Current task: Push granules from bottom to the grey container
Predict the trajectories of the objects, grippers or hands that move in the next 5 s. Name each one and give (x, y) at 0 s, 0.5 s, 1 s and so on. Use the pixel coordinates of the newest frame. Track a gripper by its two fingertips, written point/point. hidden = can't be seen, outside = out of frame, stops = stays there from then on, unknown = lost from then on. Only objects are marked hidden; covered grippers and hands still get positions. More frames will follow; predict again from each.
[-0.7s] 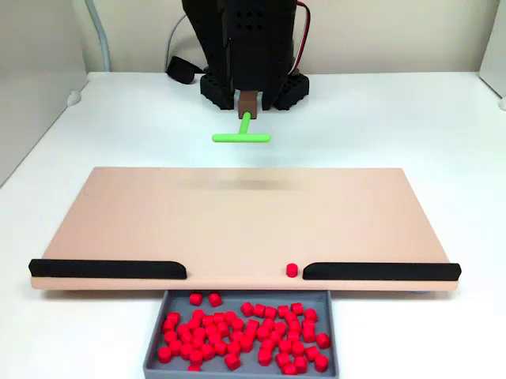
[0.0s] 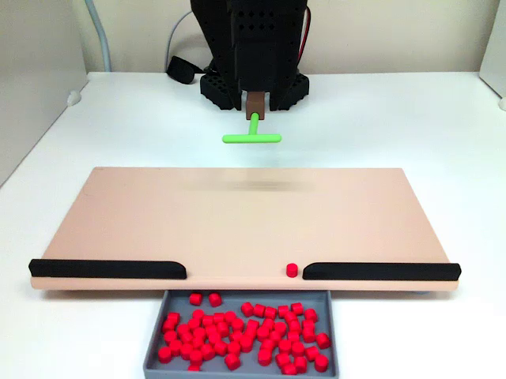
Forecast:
green T-shaped pusher with brown handle: (254, 122) (251, 123) (250, 125) (251, 126) (251, 128) (251, 130) (251, 161) (254, 186) (262, 203) (267, 216) (269, 234)
black robot gripper: (239, 108)/(272, 109) (236, 110)/(269, 110) (234, 111)/(267, 112) (235, 113)/(268, 113) (235, 114)/(268, 114) (235, 116)/(268, 116) (234, 145)/(268, 145) (237, 169)/(271, 169) (244, 185)/(279, 185) (250, 198)/(285, 198) (252, 214)/(288, 214)

